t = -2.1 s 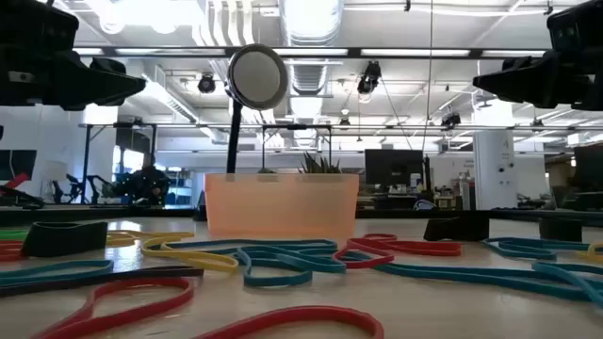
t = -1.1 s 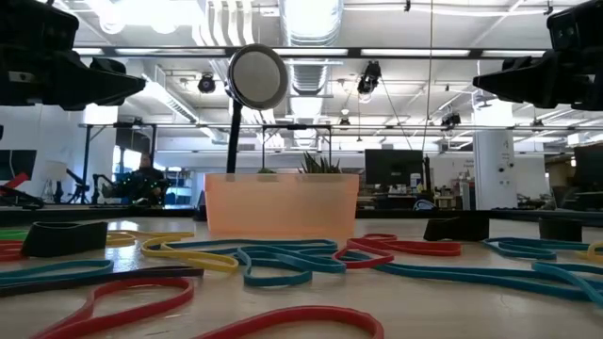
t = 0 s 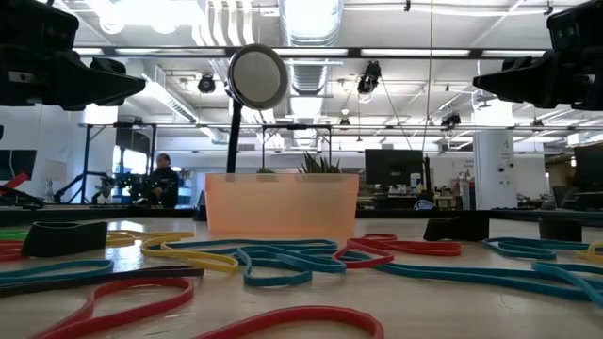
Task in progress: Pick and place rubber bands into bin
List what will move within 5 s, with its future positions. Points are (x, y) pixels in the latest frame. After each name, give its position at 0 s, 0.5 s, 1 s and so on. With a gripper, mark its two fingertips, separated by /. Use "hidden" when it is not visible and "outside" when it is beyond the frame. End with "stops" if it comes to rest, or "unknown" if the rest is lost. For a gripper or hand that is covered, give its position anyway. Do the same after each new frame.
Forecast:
robot's left gripper: (140, 97)/(133, 98) (140, 97)/(133, 98) (141, 95)/(134, 95) (141, 11)/(135, 6) (147, 25)/(141, 17) (154, 37)/(148, 32) (157, 49)/(151, 44) (162, 72)/(156, 68) stops
robot's right gripper: (477, 84)/(473, 84) (477, 81)/(473, 86) (477, 80)/(473, 87) (485, 10)/(479, 16) (476, 35)/(470, 41) (482, 84)/(475, 87) (497, 141)/(490, 144) (540, 178)/(534, 178) (550, 205)/(541, 200) (566, 229)/(555, 220) (556, 238)/(549, 233)

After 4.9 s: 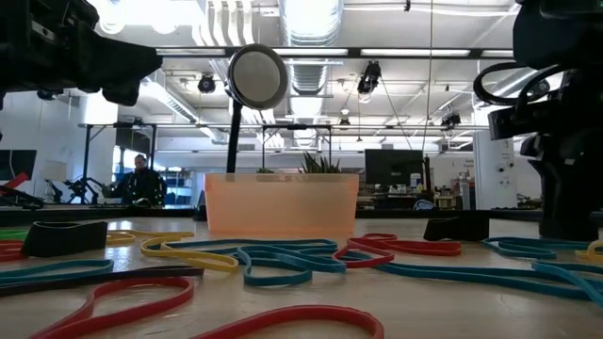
wide black rubber band: (568, 231) (508, 186) (448, 141) (360, 122) (315, 156) (307, 178) (303, 194) (300, 210) stops
robot's left gripper: (162, 73)/(157, 68) (162, 73)/(157, 69) (163, 73)/(157, 69) (164, 74)/(159, 70) (164, 74)/(159, 70) (165, 81)/(160, 77) (157, 109)/(148, 105) (150, 132)/(137, 125) (131, 185)/(115, 182) (104, 227)/(87, 227) (100, 225)/(83, 224)
robot's right gripper: (559, 234)/(550, 228) (548, 233)/(548, 233) (444, 152)/(444, 152) (342, 109)/(342, 109) (298, 157)/(298, 157) (307, 155)/(309, 150) (355, 124)/(348, 127) (443, 90)/(433, 95) (497, 118)/(490, 121) (498, 121)/(492, 123) (492, 119)/(486, 121)

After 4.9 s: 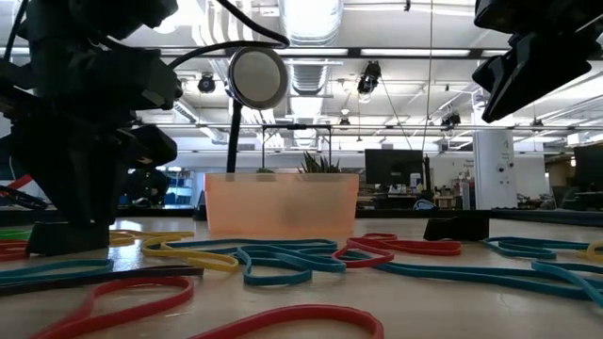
wide black rubber band: (68, 238) (52, 234) (43, 232) (47, 229) (149, 175) (263, 116) (261, 146) (262, 149) (266, 176) (273, 220) (273, 221)
robot's left gripper: (102, 225)/(84, 225) (78, 229)/(58, 228) (75, 225)/(55, 224) (71, 220)/(70, 220) (183, 146)/(183, 146) (260, 102)/(260, 102) (257, 129)/(257, 129) (258, 132)/(258, 132) (263, 131)/(263, 136) (270, 119)/(270, 124) (268, 120)/(268, 125)
robot's right gripper: (492, 119)/(486, 121) (491, 118)/(486, 121) (488, 119)/(483, 122) (489, 125)/(484, 127) (493, 137)/(488, 139) (494, 146)/(489, 147) (493, 145)/(488, 147) (487, 142)/(482, 143) (486, 142)/(482, 143) (468, 115)/(463, 118) (467, 201)/(461, 200)

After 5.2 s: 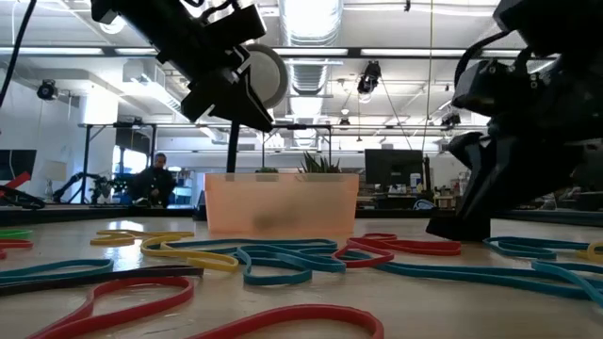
wide black rubber band: (458, 228) (458, 228) (458, 225) (435, 192) (360, 103) (328, 125) (318, 166) (322, 220) stops
robot's left gripper: (267, 122)/(267, 127) (263, 128)/(263, 132) (263, 128)/(262, 133) (262, 129)/(262, 134) (261, 130)/(262, 134) (257, 135)/(257, 139) (251, 135)/(250, 140) (156, 148)/(150, 151) (29, 193)/(16, 196) outside outside
robot's right gripper: (466, 224)/(460, 222) (453, 209)/(448, 208) (464, 236)/(459, 233) (439, 199)/(439, 199) (357, 104)/(357, 104) (323, 117)/(323, 117) (306, 160)/(306, 159) (323, 134)/(321, 132) (355, 106)/(349, 107) (384, 96)/(377, 97) (392, 111)/(385, 113)

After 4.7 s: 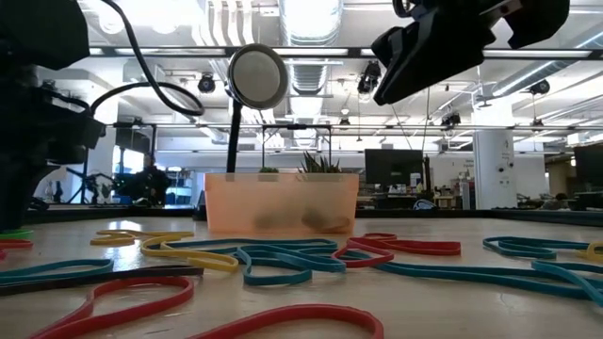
thin green rubber band: (9, 234) (10, 235) (11, 235) (50, 225) (119, 186) (195, 113) (226, 138) (258, 163) (277, 173) (289, 173) (294, 185)
robot's left gripper: outside outside outside (73, 212)/(73, 212) (139, 165)/(139, 165) (199, 90)/(199, 90) (241, 110)/(241, 110) (260, 155)/(260, 156) (270, 140)/(270, 143) (278, 133)/(279, 142) (273, 128)/(273, 134)
robot's right gripper: (386, 101)/(380, 103) (393, 115)/(387, 116) (394, 115)/(388, 116) (393, 115)/(388, 116) (393, 115)/(388, 116) (391, 113)/(386, 114) (394, 118)/(389, 119) (400, 128)/(394, 129) (409, 145)/(404, 146) (422, 159)/(417, 160) (420, 158)/(415, 159)

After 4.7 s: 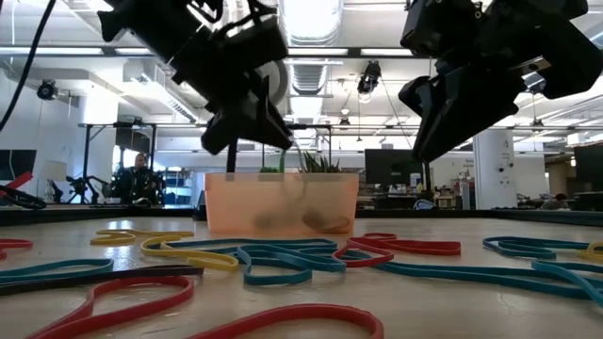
thin green rubber band: (294, 173) (294, 193) (294, 214) stops
thin green rubber band: hidden hidden hidden hidden hidden hidden hidden (546, 189) (420, 98) (365, 122) (336, 165)
robot's left gripper: (285, 133)/(285, 141) (268, 147)/(268, 151) (272, 134)/(272, 138) (263, 104)/(262, 107) (261, 109)/(261, 111) (262, 110)/(262, 112) (265, 108)/(264, 110) (265, 108)/(265, 110) (271, 101)/(271, 103) (270, 104)/(270, 105) (253, 129)/(252, 132)
robot's right gripper: (422, 160)/(417, 160) (417, 155)/(411, 155) (443, 169)/(437, 170) outside outside outside outside (519, 180)/(519, 180) (418, 65)/(418, 65) (352, 100)/(352, 100) (331, 143)/(331, 143)

